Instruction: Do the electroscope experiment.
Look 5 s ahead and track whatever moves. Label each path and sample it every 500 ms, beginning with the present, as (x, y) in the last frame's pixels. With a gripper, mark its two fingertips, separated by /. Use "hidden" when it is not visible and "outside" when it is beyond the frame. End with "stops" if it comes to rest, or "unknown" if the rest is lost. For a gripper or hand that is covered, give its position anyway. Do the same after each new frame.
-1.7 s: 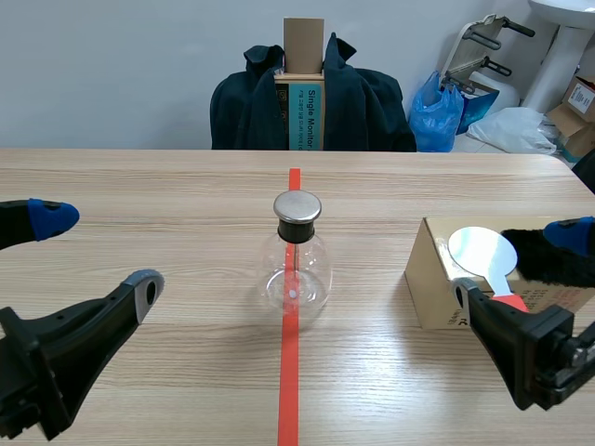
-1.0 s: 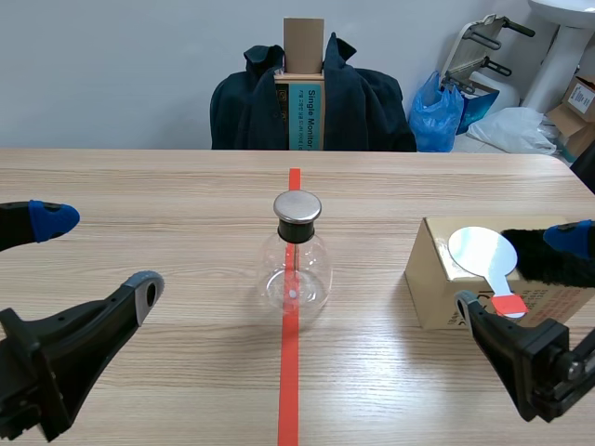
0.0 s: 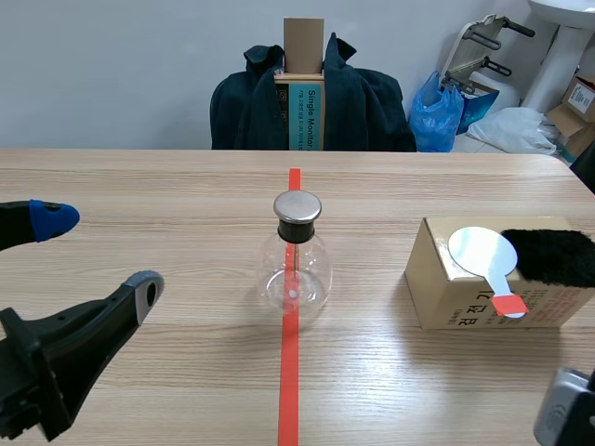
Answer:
white round paddle with red-taped handle: (487, 263) (487, 263) (487, 263) (487, 263) (486, 263) (530, 177) hidden hidden hidden (528, 75) (569, 117)
robot's left gripper: (72, 221)/(149, 274) (72, 221)/(149, 274) (72, 221)/(149, 274) (72, 221)/(149, 274) (72, 221)/(149, 274) (72, 222)/(149, 275) (72, 222)/(149, 275) (72, 221)/(149, 274) (72, 221)/(149, 274) (101, 252)/(135, 276) (244, 306)/(244, 306)
robot's right gripper: (576, 399)/outside (530, 354)/(565, 271) (490, 328)/(520, 249) (494, 320)/(516, 261) (504, 293)/(505, 291) (559, 200)/(560, 198) outside outside outside (565, 123)/(567, 121) outside

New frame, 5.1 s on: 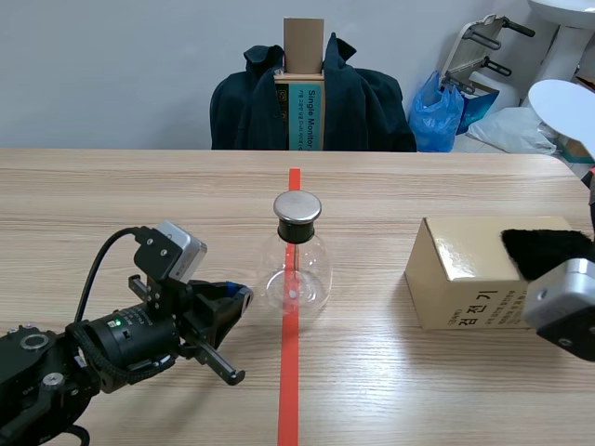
white round paddle with red-taped handle: (582, 123) (515, 139) (449, 155) (382, 171) (338, 190) (320, 205) (319, 208) (360, 192) (378, 182) (333, 195) (315, 203)
robot's right gripper: outside outside (469, 170)/(470, 168) (408, 197)/(409, 196) (372, 217)/(373, 216) (358, 231)/(359, 230) (357, 233)/(357, 231) (405, 204)/(405, 203) (404, 205)/(404, 203) (367, 220)/(368, 218) (354, 229)/(355, 227)

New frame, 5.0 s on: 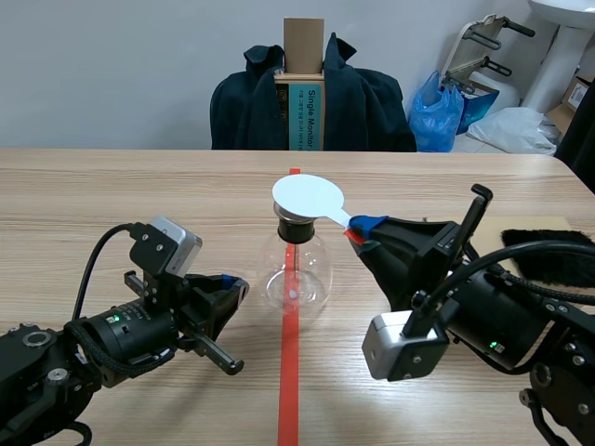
white round paddle with red-taped handle: (315, 203) (332, 195) (364, 180) (466, 123) (591, 39) hidden hidden hidden hidden (586, 259) (588, 268)
robot's left gripper: (242, 286)/(242, 286) (242, 286)/(242, 286) (242, 286)/(242, 286) (242, 286)/(242, 286) (242, 286)/(242, 286) (241, 288)/(241, 288) (175, 280)/(175, 280) (86, 265)/(162, 327) stops
robot's right gripper: (354, 229)/(355, 227) (355, 228)/(356, 227) (392, 207)/(392, 205) (475, 150)/(476, 149) outside outside outside outside outside outside outside

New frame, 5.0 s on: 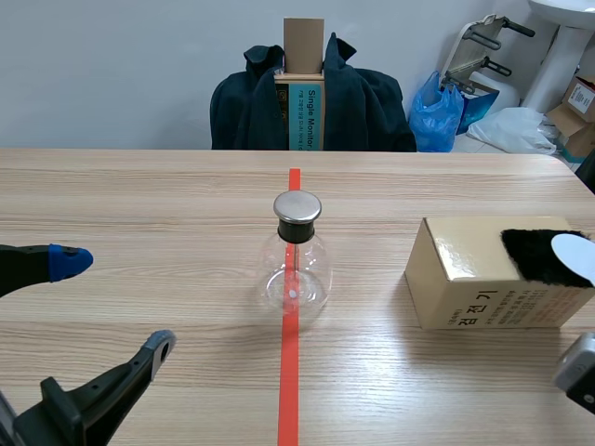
white round paddle with red-taped handle: (588, 268) (581, 273) (575, 278) (589, 283) (549, 275) (593, 282) (589, 281) (585, 281) (579, 280) hidden hidden
robot's right gripper: outside (579, 327)/(580, 325) (570, 328)/(571, 327) outside (570, 319)/(571, 317) outside (587, 319)/(588, 317) outside (588, 323)/(589, 321) outside outside

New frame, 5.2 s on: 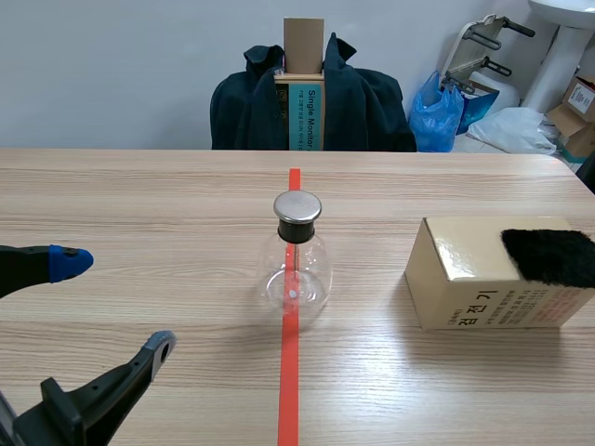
white round paddle with red-taped handle: hidden hidden hidden hidden (486, 2) (419, 113) (389, 184) (364, 190) (327, 201) (313, 210) (329, 204)
robot's left gripper: (86, 265)/(162, 331) (86, 265)/(162, 331) (184, 303)/(184, 303) (228, 269)/(228, 269) (237, 274)/(237, 274) stops
robot's right gripper: outside outside outside outside outside (434, 154)/(435, 153) (409, 225)/(410, 224) (396, 213)/(397, 212) (360, 229)/(361, 228) (348, 241)/(349, 239) (356, 234)/(356, 233)

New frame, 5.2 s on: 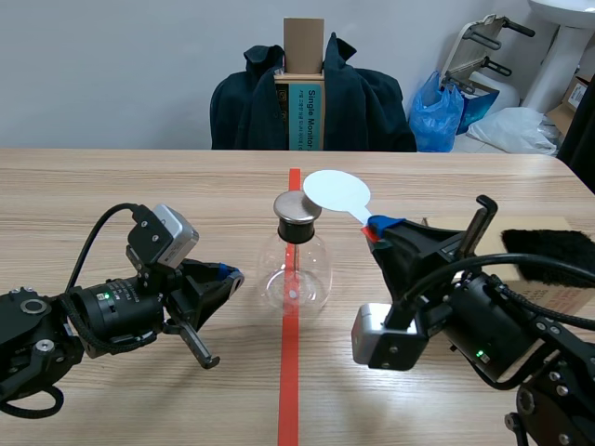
white round paddle with red-taped handle: (342, 199) (392, 189) (363, 194) (334, 199) (319, 202) (325, 202) (387, 186) (354, 193) (317, 205) (312, 208) (312, 208)
robot's right gripper: (371, 226)/(372, 224) (412, 213)/(413, 212) (380, 222)/(381, 221) (357, 225)/(357, 224) (349, 233)/(349, 232) (358, 228)/(359, 227) (407, 210)/(407, 208) (381, 217)/(382, 216) (352, 232)/(352, 231) (348, 235)/(348, 234) (348, 235)/(348, 234)

